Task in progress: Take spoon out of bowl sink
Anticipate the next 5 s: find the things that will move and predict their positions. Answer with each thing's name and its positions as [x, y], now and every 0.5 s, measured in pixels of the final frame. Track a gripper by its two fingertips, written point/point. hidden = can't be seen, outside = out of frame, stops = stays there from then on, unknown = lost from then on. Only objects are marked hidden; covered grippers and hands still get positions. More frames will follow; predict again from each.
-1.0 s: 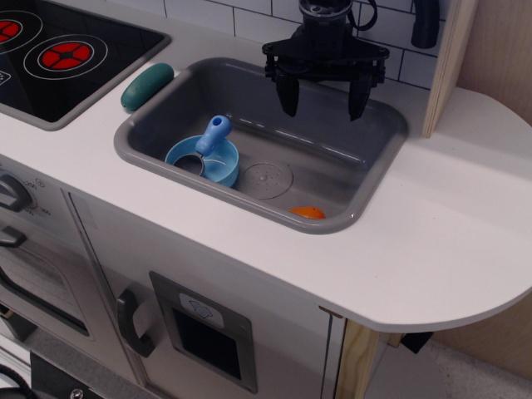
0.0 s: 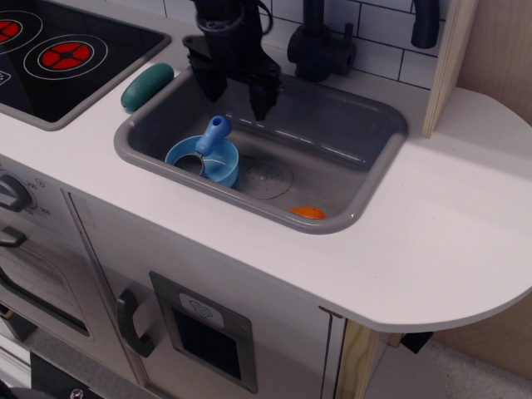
gray spoon with blue handle: [202, 150] [202, 150] [202, 150] [202, 150] [203, 150] [204, 123] [247, 99] [282, 131] [282, 152] [277, 165] [274, 173]
black robot gripper: [214, 101]/[260, 120] [207, 92]/[246, 117] [202, 111]/[240, 138] [201, 123]/[236, 148] [207, 129]/[226, 141] [206, 98]/[227, 108] [235, 74]/[265, 79] [264, 108]/[293, 109] [264, 129]/[293, 132] [254, 140]/[297, 147] [248, 138]/[302, 145]

